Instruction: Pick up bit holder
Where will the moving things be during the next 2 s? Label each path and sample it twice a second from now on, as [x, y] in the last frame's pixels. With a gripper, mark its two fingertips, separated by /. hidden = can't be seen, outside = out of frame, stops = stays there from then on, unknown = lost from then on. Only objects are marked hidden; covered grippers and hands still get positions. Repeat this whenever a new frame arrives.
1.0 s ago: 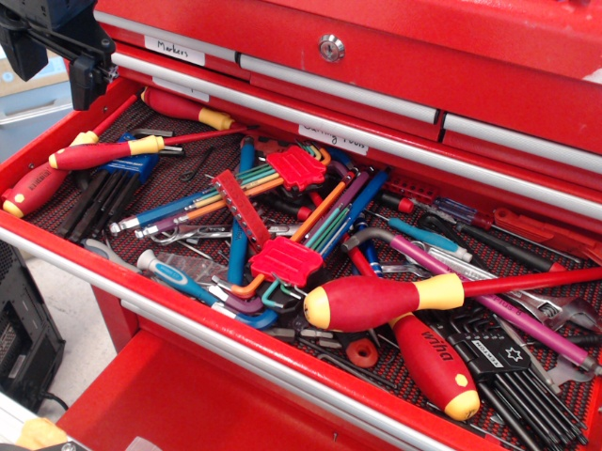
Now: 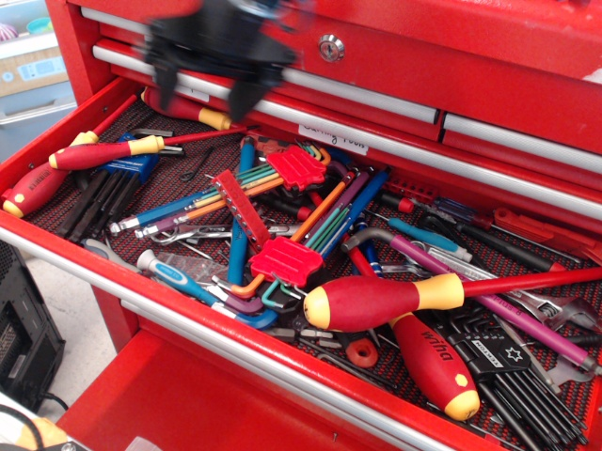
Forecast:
black robot gripper: [165, 107]/[234, 119] [210, 171]/[275, 166] [222, 213]/[283, 200] [220, 239]/[277, 225] [226, 241]/[266, 230]

